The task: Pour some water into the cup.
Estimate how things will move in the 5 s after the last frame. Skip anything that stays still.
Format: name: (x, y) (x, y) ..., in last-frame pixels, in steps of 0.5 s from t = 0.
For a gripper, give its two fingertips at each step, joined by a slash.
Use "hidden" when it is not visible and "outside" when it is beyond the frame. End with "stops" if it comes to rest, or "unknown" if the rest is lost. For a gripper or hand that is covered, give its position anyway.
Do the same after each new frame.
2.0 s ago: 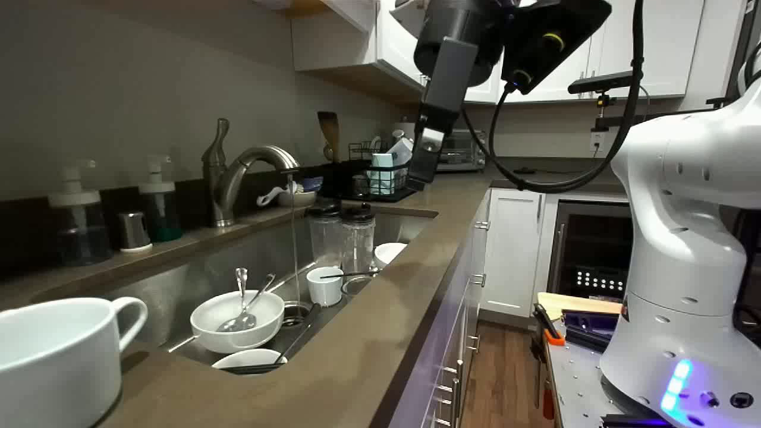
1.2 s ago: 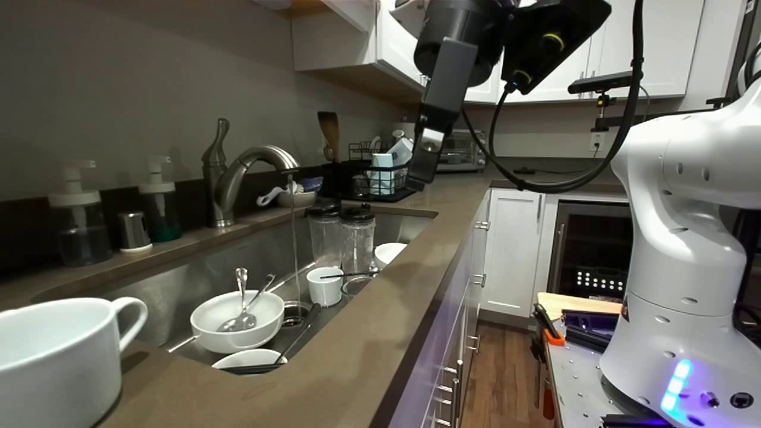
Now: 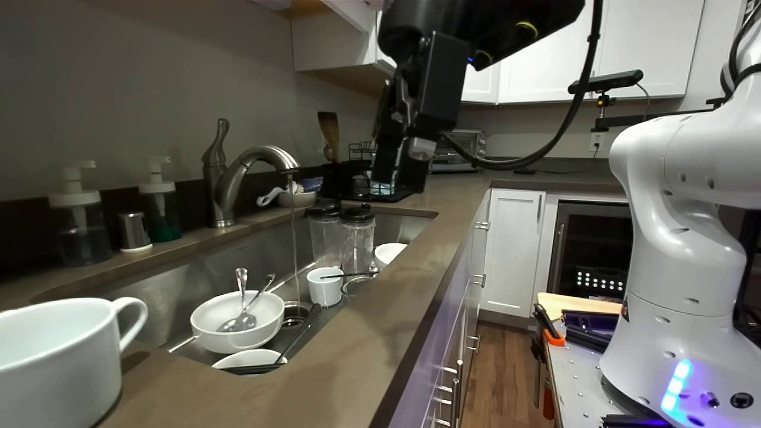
gripper: (382, 183)/(406, 192) (301, 201)/(336, 216) (280, 214)/(326, 227) (273, 239)/(342, 254) (206, 245)/(275, 260) (139, 255)/(206, 268) (121, 309)/(199, 321) (124, 309)/(201, 322) (106, 296)/(184, 311) (104, 261)/(188, 275) (123, 259)/(202, 270)

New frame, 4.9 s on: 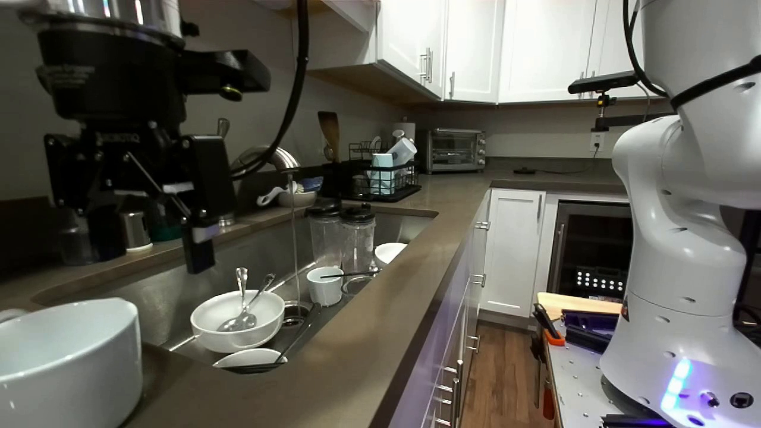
gripper: (118, 258)/(199, 269) (125, 275)/(205, 283) (105, 301)/(195, 308) (109, 325)/(195, 329) (118, 336)/(188, 339) (122, 338)/(177, 340) (126, 334)/(165, 336) (122, 331)/(164, 333) (133, 333)/(149, 334) (120, 331)/(162, 334) (115, 330)/(164, 333)

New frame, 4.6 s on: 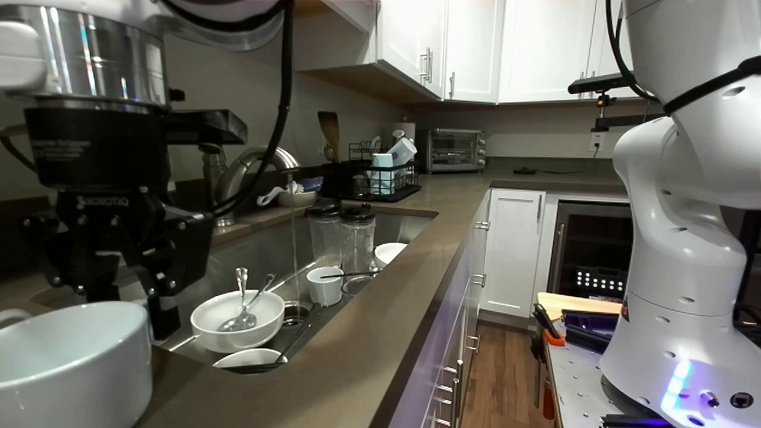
large white cup: (67, 369) (67, 369) (67, 369) (66, 369) (67, 368) (75, 367) (80, 346) (131, 294) (209, 246) (240, 233) (215, 252)
gripper: (115, 330)/(166, 333) (115, 330)/(163, 333) (119, 333)/(164, 336) (136, 338)/(151, 339) (136, 339)/(152, 340) (152, 335)/(168, 336) (145, 316)/(161, 317) (197, 267)/(208, 270) (269, 235)/(276, 238) (296, 228)/(302, 230) (283, 243)/(288, 246)

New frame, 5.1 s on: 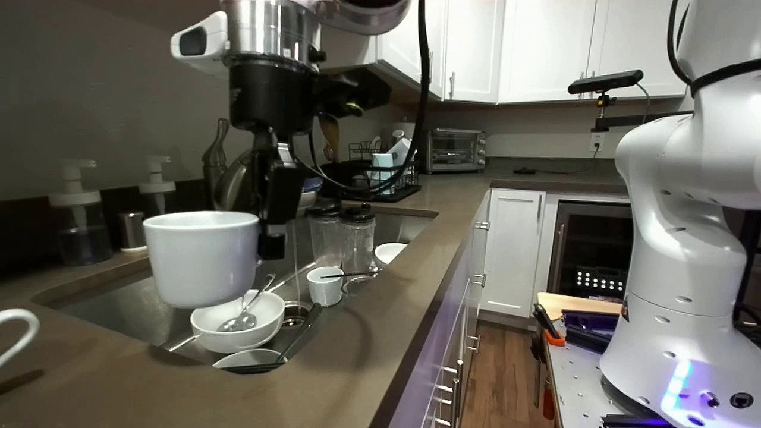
large white cup: (206, 259) (208, 242) (211, 226) (249, 224) (292, 225) (316, 223) (316, 217) (317, 211) (313, 210) (304, 213) (300, 215)
gripper: (271, 255)/(274, 258) (257, 295)/(254, 302) (266, 241)/(262, 245) (303, 225)/(299, 227) (340, 231)/(337, 233) (363, 227)/(360, 229) (370, 216)/(367, 218) (357, 209)/(354, 211) (343, 211)/(340, 213) (334, 214)/(330, 216) (329, 217)/(326, 219)

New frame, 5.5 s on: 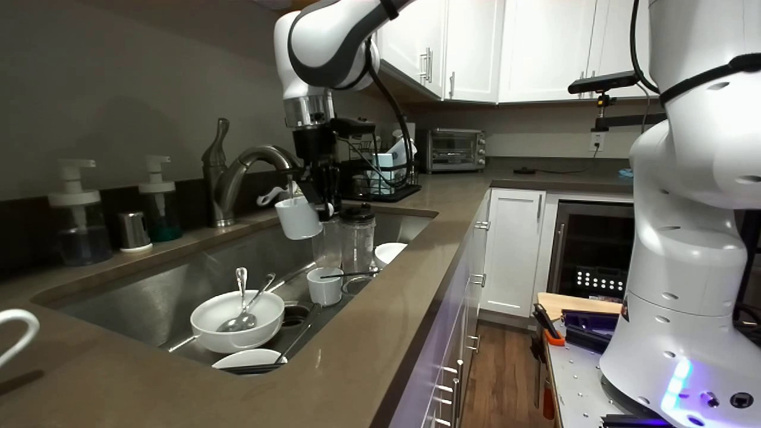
large white cup: (301, 218) (301, 218) (301, 218) (301, 218) (301, 218) (301, 218) (301, 218) (301, 218) (304, 223) (310, 226) (323, 221)
gripper: (330, 219)/(326, 221) (330, 219)/(326, 221) (330, 219)/(326, 221) (330, 219)/(326, 221) (330, 219)/(326, 221) (330, 219)/(326, 221) (330, 219)/(326, 221) (330, 219)/(326, 221) (333, 225)/(330, 227) (335, 228)/(332, 230) (356, 228)/(353, 230)

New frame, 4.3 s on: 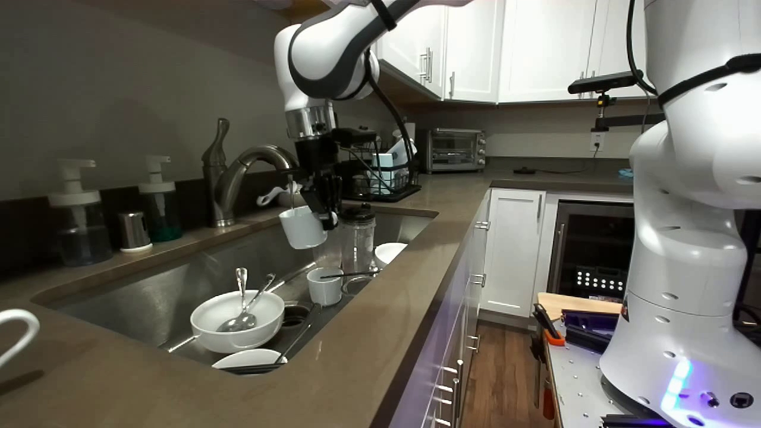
large white cup: (306, 227) (319, 223) (332, 219) (347, 212) (371, 197) (385, 194) (397, 194) (403, 188) (408, 183) stops
gripper: (333, 227)/(330, 230) (347, 229)/(344, 231) (366, 223)/(363, 226) (373, 212)/(369, 214) (394, 198)/(391, 200) (405, 193)/(401, 194) (417, 197)/(413, 198) (429, 196)/(425, 197) (430, 190)/(426, 190) stops

